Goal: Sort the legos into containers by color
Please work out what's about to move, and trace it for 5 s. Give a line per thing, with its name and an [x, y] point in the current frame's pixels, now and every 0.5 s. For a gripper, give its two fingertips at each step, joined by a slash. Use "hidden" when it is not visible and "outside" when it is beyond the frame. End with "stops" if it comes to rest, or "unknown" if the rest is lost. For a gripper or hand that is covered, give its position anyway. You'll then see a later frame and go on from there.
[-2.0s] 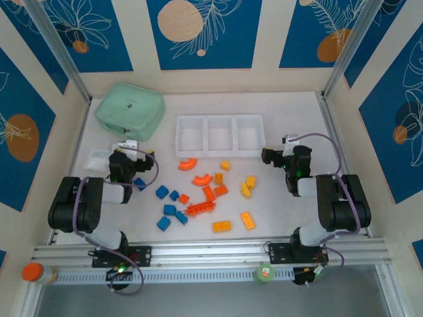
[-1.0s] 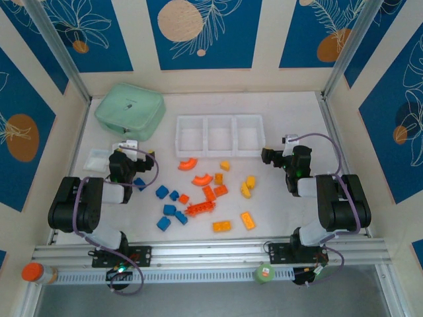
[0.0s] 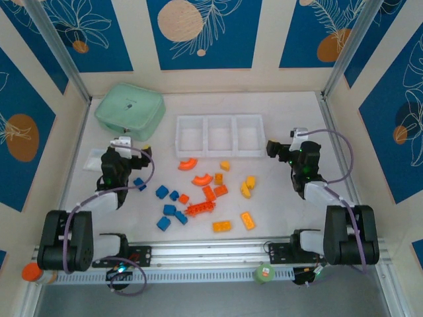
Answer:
orange curved lego: [188, 164] [188, 164] [188, 164] [188, 164] [188, 164] [188, 164] [188, 164] hidden hidden [184, 174] [187, 166]
robot's left gripper: [122, 145]/[145, 146] [121, 152]/[142, 146] [131, 160]/[150, 154] [156, 165]/[177, 164] [172, 163]/[189, 167] [186, 167]/[197, 173] [190, 166]/[200, 171] [193, 166]/[199, 170] [195, 167]/[196, 167] [190, 171]/[190, 171] [191, 159]/[191, 159]
robot's right gripper: [273, 141]/[295, 141] [281, 138]/[298, 149] [261, 151]/[279, 159] [237, 161]/[256, 164] [227, 163]/[246, 164] [228, 163]/[248, 164] [230, 162]/[250, 164] [232, 161]/[252, 163] [237, 158]/[256, 160] [237, 159]/[256, 161] [234, 159]/[253, 162]

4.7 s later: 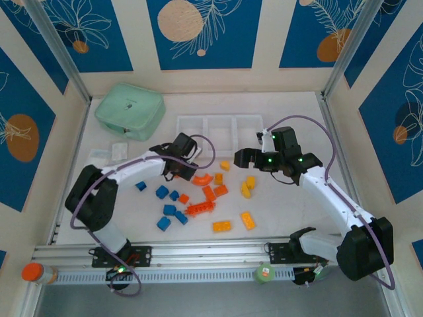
orange curved lego: [184, 174] [189, 161] [194, 148] [196, 141] stops
orange curved lego: [202, 180] [202, 180] [202, 180] [202, 180] [202, 180] [202, 180] [202, 180] [202, 179] [196, 176] [188, 171] [186, 162]
robot's left gripper: [189, 171]/[189, 171] [194, 140]/[195, 140] [191, 135]/[192, 135] [191, 133]/[195, 133] [191, 155]/[197, 156] [201, 174]/[207, 178] [202, 174]/[208, 178] [205, 174]/[208, 177] [204, 174]/[204, 175] [192, 170]/[192, 170] [186, 139]/[186, 139]
robot's right gripper: [236, 159]/[255, 161] [233, 158]/[252, 161] [232, 155]/[251, 158] [234, 153]/[252, 155] [228, 169]/[247, 170] [227, 178]/[246, 179] [228, 177]/[247, 178] [229, 176]/[248, 177] [230, 175]/[249, 177] [229, 172]/[248, 173] [224, 163]/[243, 166]

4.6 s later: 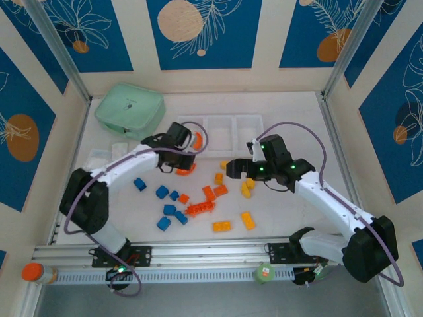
orange curved lego: [186, 170] [186, 160] [186, 151] [186, 142] [186, 142] [186, 142] [186, 142] [186, 142] [186, 142] [186, 142] hidden
robot's left gripper: [189, 163]/[189, 163] [187, 136]/[187, 136] [184, 131]/[184, 131] [182, 130]/[185, 129] [186, 139]/[192, 138] [195, 177]/[205, 178] [214, 187]/[224, 191] [217, 186]/[227, 193] [219, 188]/[225, 193] [212, 185]/[217, 189] [195, 148]/[201, 150]
robot's right gripper: [228, 170]/[247, 171] [224, 163]/[243, 165] [226, 160]/[246, 163] [228, 158]/[247, 162] [229, 165]/[248, 168] [228, 187]/[247, 188] [241, 181]/[260, 186] [249, 180]/[267, 187] [250, 180]/[267, 187] [245, 180]/[263, 185] [233, 171]/[251, 175]

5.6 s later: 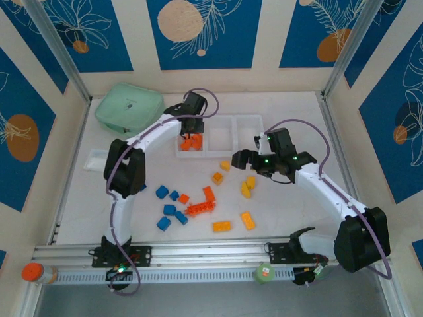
robot's left gripper: [190, 127]/[196, 127] [187, 128]/[194, 128] [186, 126]/[195, 127] [195, 156]/[207, 158] [204, 177]/[218, 180] [200, 195]/[216, 196] [204, 195]/[218, 196] [205, 195]/[214, 196] [207, 195]/[214, 195] [203, 182]/[209, 182] [185, 139]/[191, 138]
robot's right gripper: [234, 162]/[252, 167] [235, 161]/[254, 167] [236, 161]/[255, 165] [234, 178]/[253, 182] [237, 186]/[255, 191] [241, 184]/[259, 191] [245, 184]/[262, 192] [246, 183]/[262, 191] [246, 182]/[262, 191] [239, 179]/[255, 185] [231, 173]/[249, 178]

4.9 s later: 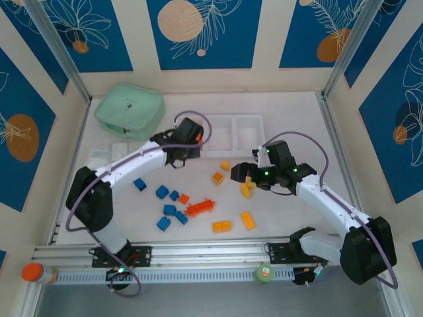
long orange lego chassis: [200, 207] [200, 207] [200, 207] [200, 207] [200, 207] [200, 208] [200, 209] [198, 200] [194, 176] [191, 152] [189, 137]
robot's left gripper: [187, 150]/[193, 149] [185, 127]/[192, 127] [183, 125]/[193, 125] [181, 138]/[192, 138] [191, 182]/[203, 186] [198, 195]/[209, 204] [198, 203]/[208, 213] [198, 206]/[204, 212] [196, 194]/[201, 198] [187, 142]/[194, 143] [187, 129]/[192, 128]
robot's right gripper: [232, 176]/[249, 181] [232, 172]/[250, 177] [233, 169]/[251, 175] [233, 175]/[251, 179] [230, 192]/[249, 195] [230, 200]/[249, 203] [232, 198]/[251, 201] [233, 197]/[251, 200] [233, 191]/[252, 194] [228, 176]/[246, 180] [228, 175]/[246, 179]

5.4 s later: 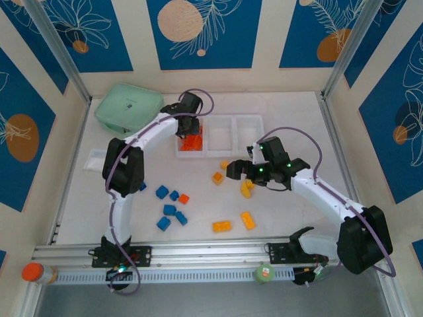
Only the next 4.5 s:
robot's left gripper: [184, 130]/[194, 129] [178, 137]/[190, 137] [179, 186]/[193, 188] [181, 198]/[196, 200] [178, 198]/[193, 201] [183, 199]/[194, 201] [186, 199]/[193, 200] [182, 165]/[189, 165] [182, 134]/[190, 134] [175, 137]/[188, 137]
robot's right gripper: [228, 174]/[246, 178] [225, 178]/[244, 180] [221, 203]/[239, 201] [222, 203]/[240, 200] [222, 203]/[240, 199] [222, 203]/[240, 199] [222, 203]/[240, 199] [226, 184]/[244, 184] [226, 174]/[245, 175] [220, 177]/[241, 175]

